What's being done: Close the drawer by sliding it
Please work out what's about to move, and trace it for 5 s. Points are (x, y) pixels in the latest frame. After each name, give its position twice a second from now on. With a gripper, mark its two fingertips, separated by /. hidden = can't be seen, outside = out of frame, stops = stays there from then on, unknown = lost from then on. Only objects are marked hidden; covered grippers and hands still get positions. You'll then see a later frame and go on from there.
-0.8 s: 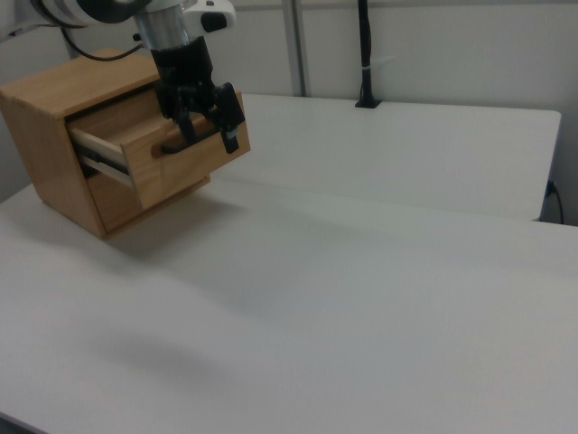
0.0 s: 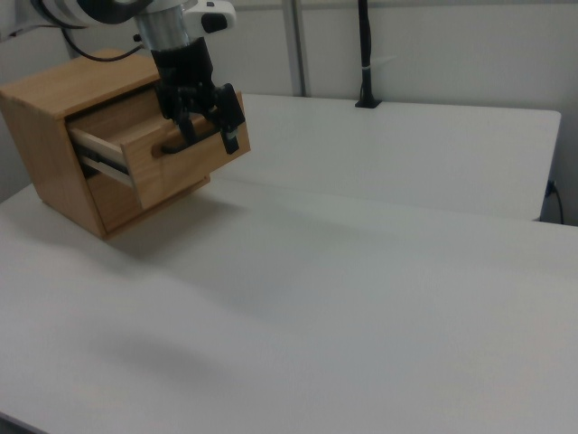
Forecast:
wooden drawer with black handle: (161, 142) (161, 142) (161, 142) (161, 142) (161, 142) (160, 142) (155, 141) (145, 137) (132, 129) (123, 125) (120, 123)
gripper: (232, 151)/(194, 143) (233, 151)/(194, 144) (246, 157)/(200, 157) (243, 161)/(217, 155) (220, 149)/(220, 149) (222, 150)/(222, 150) (207, 152)/(207, 152) (189, 148)/(189, 148) (162, 140)/(162, 140) (146, 135)/(146, 135) (143, 130)/(143, 130)

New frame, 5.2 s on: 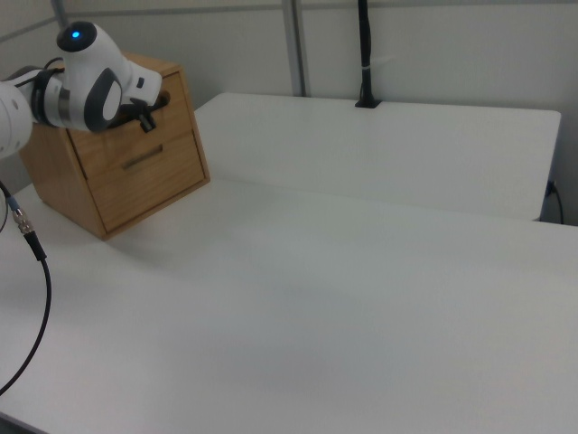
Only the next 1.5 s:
gripper: (149, 125)/(149, 125) (166, 121)/(165, 121) (171, 130)/(171, 130) (184, 153)/(182, 152)

